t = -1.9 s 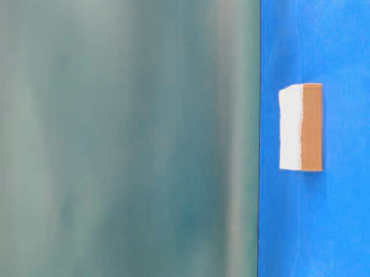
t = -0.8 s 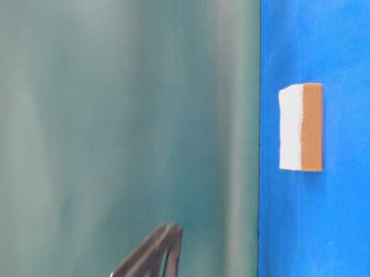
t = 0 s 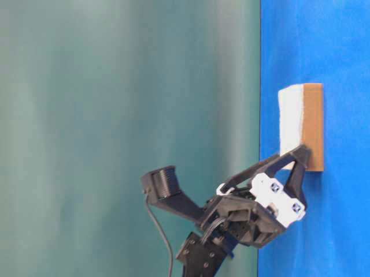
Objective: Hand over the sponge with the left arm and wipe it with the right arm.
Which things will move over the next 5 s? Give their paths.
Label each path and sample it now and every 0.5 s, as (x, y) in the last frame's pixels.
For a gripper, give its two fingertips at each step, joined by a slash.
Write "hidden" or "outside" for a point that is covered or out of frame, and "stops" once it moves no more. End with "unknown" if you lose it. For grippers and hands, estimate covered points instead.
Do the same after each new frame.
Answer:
orange and white sponge: (301, 127) (301, 127) (273, 133) (202, 131) (192, 132) (198, 134) (203, 136) (205, 130) (206, 123) (208, 115) (216, 114)
left gripper: (306, 148)/(280, 156) (309, 145)/(295, 150) (275, 152)/(267, 154) (206, 157)/(201, 157) (194, 159)/(190, 159) (196, 160)/(191, 160) (198, 162)/(193, 162) (193, 167)/(185, 164) (186, 172)/(174, 166) (179, 178)/(164, 167) (138, 248)/(132, 230)
right gripper: outside outside outside outside outside outside (197, 136)/(191, 135) (199, 129)/(193, 128) (202, 119)/(197, 119) (205, 110)/(200, 111) (213, 107)/(207, 107)

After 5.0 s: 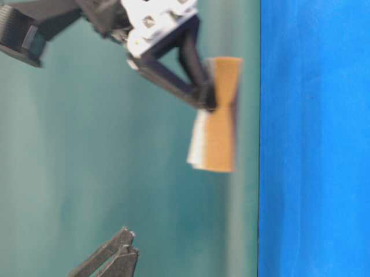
orange and white sponge: (216, 114) (328, 108) (341, 108) (305, 102) (325, 107) (359, 114) (344, 112) (320, 108) (311, 109) (353, 138) (362, 151)
right gripper: (213, 107)/(207, 107) (325, 103)/(317, 103) (335, 105)/(329, 104) (302, 100)/(298, 100) (326, 102)/(321, 102) (363, 105)/(356, 106) (346, 105)/(339, 105) (317, 104)/(313, 104) (310, 106)/(303, 105) (355, 110)/(354, 110) (362, 111)/(361, 111)

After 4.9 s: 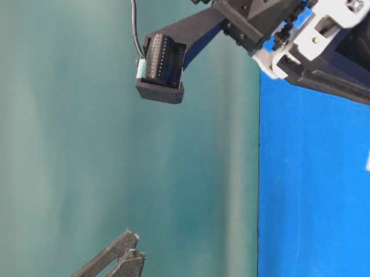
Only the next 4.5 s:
orange and white sponge: (369, 160) (338, 117) (332, 116) (334, 117) (339, 115) stops
left gripper: (143, 253)/(135, 233) (143, 253)/(135, 233) (143, 253)/(135, 233) (143, 253)/(135, 233) (143, 253)/(135, 233) (143, 253)/(135, 233) (141, 254)/(133, 234) (133, 260)/(127, 238) outside outside
right gripper: (369, 110)/(369, 110) (331, 115)/(327, 114) (327, 114)/(323, 113) (330, 115)/(324, 114) (348, 114)/(315, 112) (253, 87)/(234, 90) (174, 64)/(166, 72) (175, 60)/(166, 69) outside outside

